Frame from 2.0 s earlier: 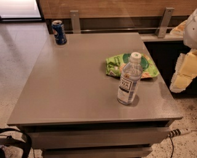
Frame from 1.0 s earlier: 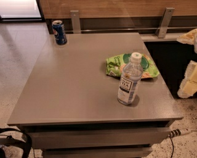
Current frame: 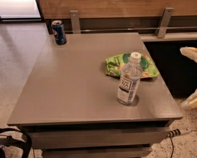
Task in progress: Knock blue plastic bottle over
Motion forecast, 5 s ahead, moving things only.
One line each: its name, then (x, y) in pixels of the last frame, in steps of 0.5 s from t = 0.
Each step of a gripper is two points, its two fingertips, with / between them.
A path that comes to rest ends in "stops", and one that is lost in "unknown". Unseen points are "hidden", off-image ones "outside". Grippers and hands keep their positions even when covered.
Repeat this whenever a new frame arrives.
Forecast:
clear plastic tea bottle: (130, 80) (130, 80) (130, 80) (130, 80) (130, 80) (130, 80) (130, 80) (132, 71) (135, 61) (135, 38) (134, 15)
yellow two-finger gripper: (183, 106)/(181, 50) (169, 100)/(165, 50) (154, 95)/(149, 50) (141, 92)/(136, 51) (132, 98)/(129, 54) (125, 91)/(124, 65) (122, 88)/(122, 68) (124, 78)/(125, 60) (126, 68)/(127, 52) (125, 39)/(127, 27) (125, 11)/(127, 2)

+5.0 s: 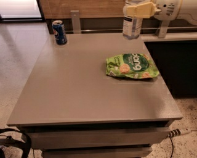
clear plastic tea bottle: (134, 15) (123, 11) (120, 10) (109, 10) (100, 11) (95, 17) (89, 22) (88, 25) (87, 28) (86, 30) (86, 30)
yellow two-finger gripper: (125, 11)/(127, 2) (114, 7)/(116, 1) (111, 6)/(114, 0) (100, 7)/(103, 1) (92, 9)/(95, 3) (86, 15)/(89, 9) (81, 21)/(84, 15) (80, 24)/(83, 18) (79, 28)/(82, 21) (78, 30)/(81, 23) (78, 30)/(81, 23)

